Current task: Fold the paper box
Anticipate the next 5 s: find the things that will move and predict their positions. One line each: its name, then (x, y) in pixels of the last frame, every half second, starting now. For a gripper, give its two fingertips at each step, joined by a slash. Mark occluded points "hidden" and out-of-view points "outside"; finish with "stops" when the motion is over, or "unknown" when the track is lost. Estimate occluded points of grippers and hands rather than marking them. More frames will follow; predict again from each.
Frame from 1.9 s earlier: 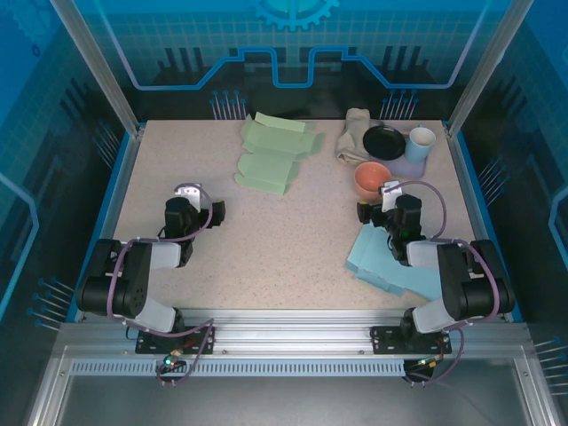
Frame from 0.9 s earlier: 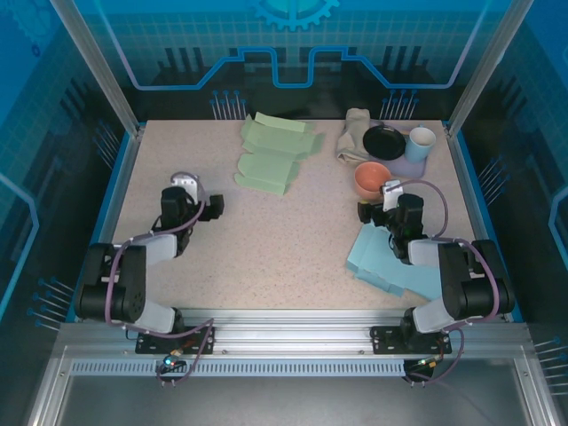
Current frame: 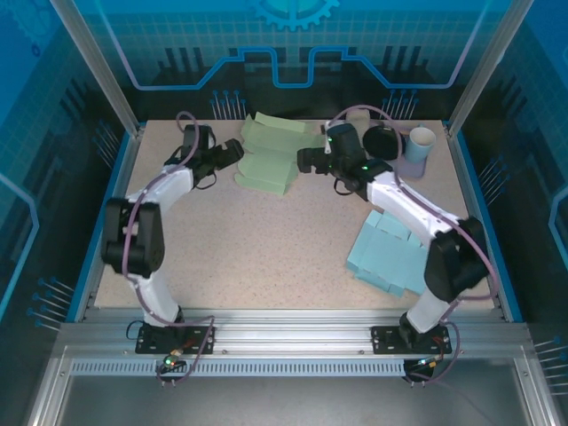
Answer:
green paper box: (276, 153) (276, 153) (276, 153) (277, 152) (278, 167) (284, 188) (288, 200) (288, 200) (290, 199) (297, 211) (301, 225)
robot's left gripper: (213, 163)/(237, 151) (230, 160)/(249, 152) (235, 159)/(250, 153) (242, 163)/(247, 161) (247, 177)/(247, 177) (266, 211)/(266, 211) (235, 201)/(253, 194) (237, 187)/(254, 180) (249, 179)/(255, 177) (252, 174)/(252, 174) (262, 193)/(263, 193)
robot's right gripper: (305, 156)/(336, 154) (293, 175)/(318, 171) (291, 178)/(314, 175) (291, 180)/(314, 176) (292, 181)/(316, 177) (301, 182)/(326, 177) (297, 183)/(323, 174) (295, 188)/(320, 176) (295, 190)/(317, 179) (286, 163)/(303, 147) (298, 184)/(300, 163)

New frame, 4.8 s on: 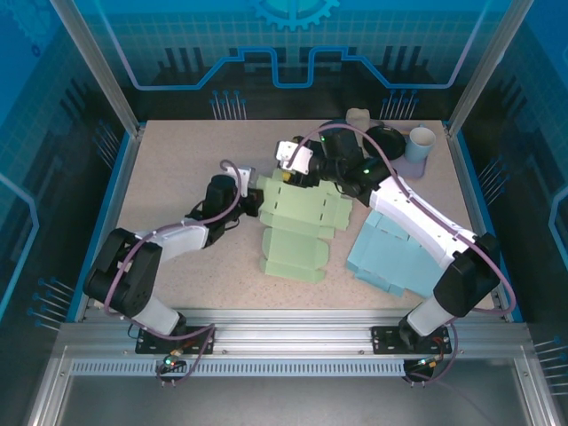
robot's left gripper: (261, 191)/(261, 191) (266, 196)/(267, 196) (266, 192)/(267, 192) (267, 192)/(267, 193) (267, 193)/(268, 193) (267, 193)/(268, 193) (267, 193)/(268, 193) (267, 193)/(267, 193) (253, 182)/(259, 182) (266, 168)/(271, 166) (271, 173)/(276, 171)
robot's right gripper: (285, 172)/(291, 149) (317, 197)/(319, 179) (324, 191)/(328, 176) (326, 188)/(329, 176) (326, 191)/(329, 181) (325, 193)/(327, 185) (326, 195)/(327, 190) (327, 192)/(327, 192) (332, 189)/(332, 189) (328, 180)/(328, 180) (327, 183)/(327, 183)

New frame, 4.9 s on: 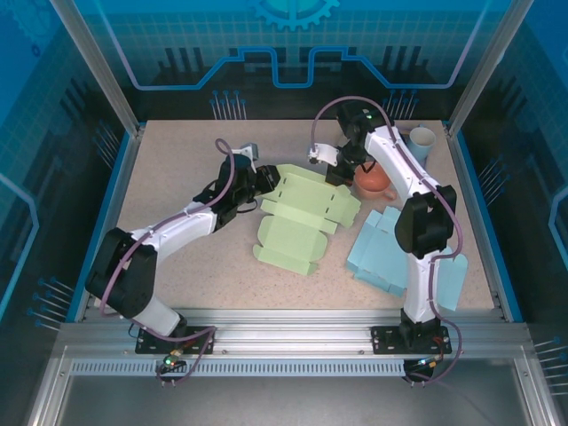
robot's left gripper: (272, 173)/(277, 172) (272, 168)/(282, 167) (272, 168)/(285, 167) (288, 177)/(299, 177) (277, 186)/(290, 187) (268, 201)/(282, 200) (280, 203)/(291, 202) (265, 208)/(276, 207) (237, 204)/(249, 203) (231, 206)/(242, 205) (233, 209)/(243, 208)
robot's right gripper: (327, 183)/(327, 183) (327, 184)/(327, 184) (327, 184)/(327, 184) (327, 184)/(327, 184) (327, 185)/(327, 185) (328, 185)/(328, 185) (327, 184)/(327, 184) (325, 189)/(325, 189) (306, 186)/(306, 186) (306, 179)/(306, 179) (312, 173)/(312, 173)

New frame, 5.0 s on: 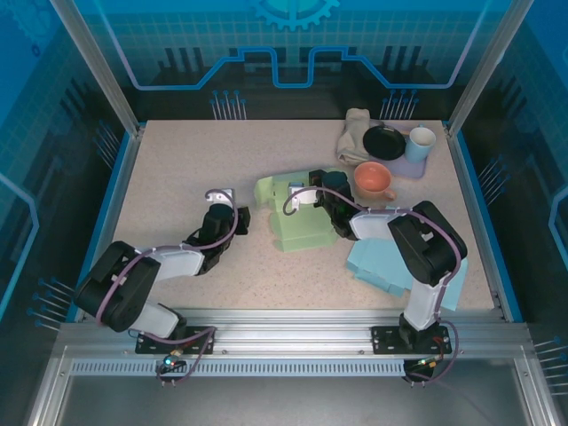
robot's left gripper: (233, 209)/(243, 208) (240, 201)/(250, 201) (249, 202)/(260, 203) (253, 200)/(264, 201) (256, 204)/(266, 205) (257, 204)/(269, 205) (262, 202)/(273, 204) (265, 195)/(277, 197) (270, 193)/(281, 195) (272, 192)/(283, 193) (270, 193)/(278, 194)

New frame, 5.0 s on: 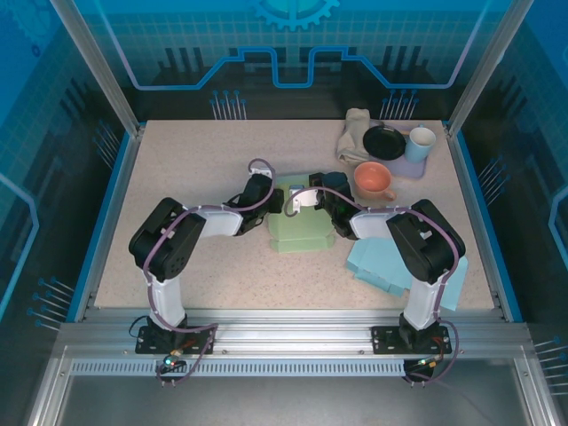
robot's left gripper: (270, 193)/(278, 194) (266, 193)/(268, 193) (262, 191)/(264, 191) (260, 190)/(265, 190) (257, 193)/(268, 193) (256, 197)/(272, 196) (269, 196)/(273, 197) (266, 195)/(268, 195) stops
robot's right gripper: (312, 177)/(312, 177) (308, 178)/(308, 178) (306, 178)/(306, 178) (306, 178)/(306, 178) (308, 178)/(308, 178) (310, 179)/(310, 179) (312, 180)/(312, 180) (313, 181)/(314, 175) (322, 151)/(333, 143) (313, 176)/(327, 179) (301, 182)/(314, 185)

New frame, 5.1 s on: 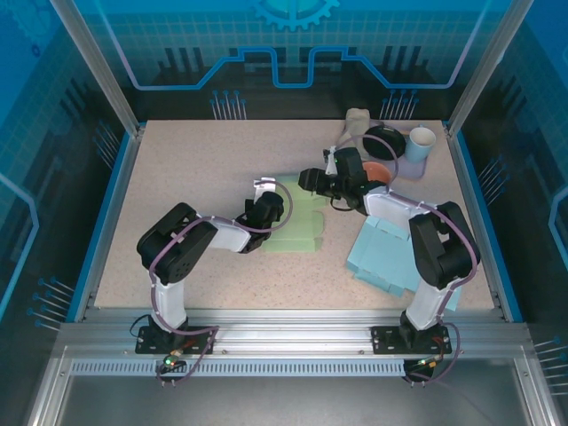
green paper box: (292, 212) (293, 212) (293, 211) (292, 211) (291, 211) (289, 212) (287, 216) (287, 218) stops
robot's right gripper: (300, 179)/(313, 182) (302, 182)/(313, 186) (314, 194)/(327, 197) (312, 201)/(325, 203) (290, 205)/(303, 205) (301, 192)/(316, 190) (349, 188)/(366, 186) (341, 197)/(357, 194) (323, 200)/(337, 194) (319, 203)/(332, 195) (324, 217)/(336, 207)

